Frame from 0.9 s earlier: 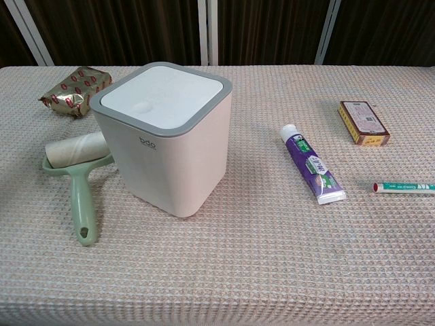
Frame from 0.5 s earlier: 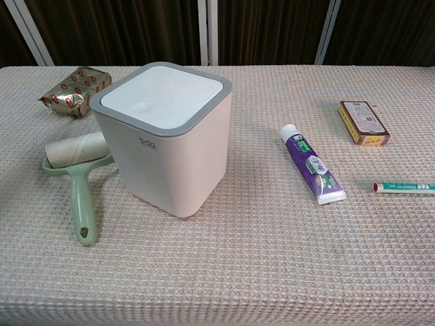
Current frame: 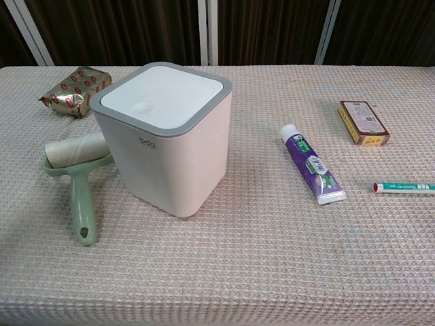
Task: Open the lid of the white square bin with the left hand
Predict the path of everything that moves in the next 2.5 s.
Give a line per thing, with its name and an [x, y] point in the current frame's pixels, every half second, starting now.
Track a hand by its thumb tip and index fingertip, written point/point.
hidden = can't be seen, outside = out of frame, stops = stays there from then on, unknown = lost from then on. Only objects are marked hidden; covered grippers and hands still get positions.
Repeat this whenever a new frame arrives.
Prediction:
white square bin lid: [162, 96] [162, 96] [162, 96] [162, 97] [166, 89] [186, 50]
left robot hand: outside [37, 146]/[92, 51] [90, 166]/[133, 80] [121, 180]/[153, 105] [120, 182]/[152, 107] outside

